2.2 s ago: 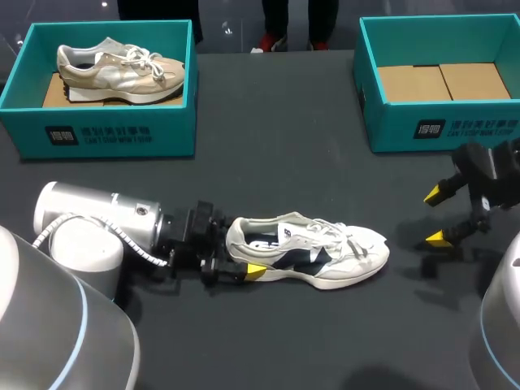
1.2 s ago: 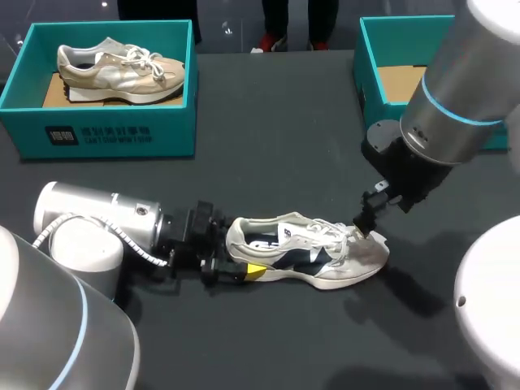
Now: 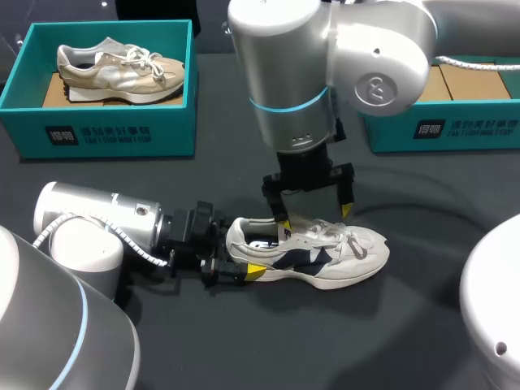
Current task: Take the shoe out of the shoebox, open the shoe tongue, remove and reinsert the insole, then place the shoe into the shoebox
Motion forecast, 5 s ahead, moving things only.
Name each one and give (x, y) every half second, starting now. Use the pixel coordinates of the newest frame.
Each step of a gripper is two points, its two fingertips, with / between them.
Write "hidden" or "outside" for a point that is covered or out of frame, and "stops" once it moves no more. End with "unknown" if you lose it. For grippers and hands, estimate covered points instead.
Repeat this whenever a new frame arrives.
robot's right gripper: (290, 228)/(337, 215) (280, 234)/(325, 220) (276, 241)/(319, 226) (279, 244)/(320, 228) (288, 242)/(329, 227) (297, 239)/(337, 227) (306, 234)/(314, 231) (320, 231)/(322, 230) (336, 233)/(337, 232) (361, 233)/(363, 232) (363, 244)/(392, 232)

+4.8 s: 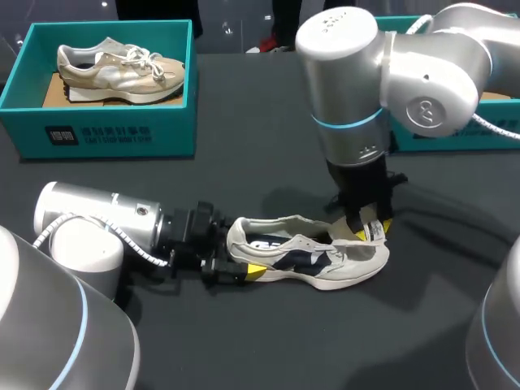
robot's right gripper: (364, 239)/(379, 233) (366, 246)/(399, 231) (363, 232)/(400, 211) (330, 198)/(341, 183) (293, 189)/(293, 189) (276, 224)/(276, 224) (272, 228)/(272, 228) (271, 233)/(271, 233) (269, 238)/(269, 238) (282, 246)/(282, 245) (294, 251)/(295, 244)

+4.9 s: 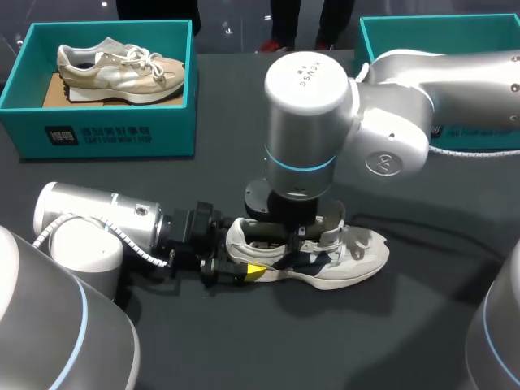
robot's right gripper: (294, 248)/(294, 246) (296, 260)/(298, 245) (296, 263)/(296, 261) (298, 264)/(298, 264) (305, 251)/(305, 251) (299, 249)/(299, 249) (293, 251)/(294, 246) (295, 258)/(298, 241) (295, 263)/(297, 250) (296, 263)/(296, 259) (295, 252)/(295, 250)

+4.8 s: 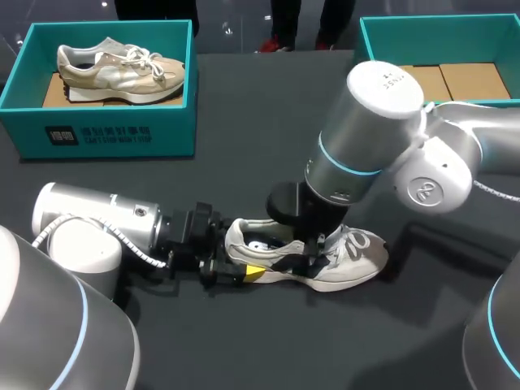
black insole with white logo: (305, 255) (305, 252) (305, 248) (306, 244) (305, 242) (293, 240) (277, 238) stops
robot's right gripper: (293, 257)/(293, 256) (299, 248)/(299, 247) (302, 238)/(301, 236) (306, 233)/(306, 232) (304, 229)/(303, 228) (292, 231)/(291, 229) (271, 228)/(270, 227) (272, 231)/(269, 220) (271, 234)/(268, 223) (267, 236)/(265, 225) (260, 236)/(259, 231)

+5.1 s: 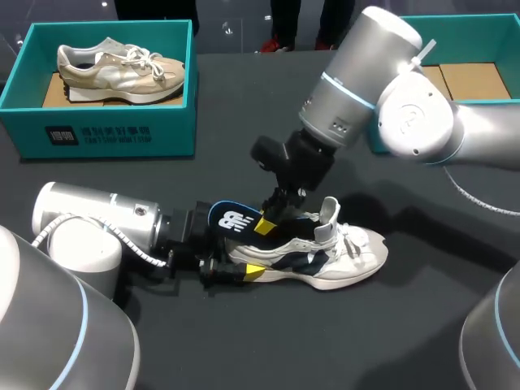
black insole with white logo: (276, 235) (254, 227) (244, 211) (240, 200) (239, 189) (260, 174) (291, 168) (308, 168) (324, 175) (338, 184) (337, 195)
robot's right gripper: (258, 235)/(258, 233) (240, 229)/(239, 227) (231, 225)/(231, 223) (223, 199)/(222, 197) (217, 178)/(216, 177) (239, 171)/(239, 169) (275, 148)/(274, 147) (294, 154)/(294, 153) (314, 158)/(315, 156) (326, 169)/(326, 168) (327, 180)/(327, 179)

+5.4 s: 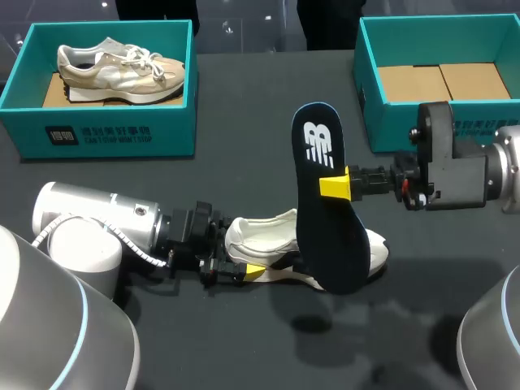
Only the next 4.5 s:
robot's left gripper: (265, 238)/(264, 270) (265, 238)/(263, 270) (254, 236)/(253, 272) (248, 233)/(244, 269) (243, 230)/(241, 267) (240, 224)/(239, 258) (242, 226)/(242, 262) (248, 219)/(249, 255) (264, 197)/(267, 234) (279, 212)/(281, 240)

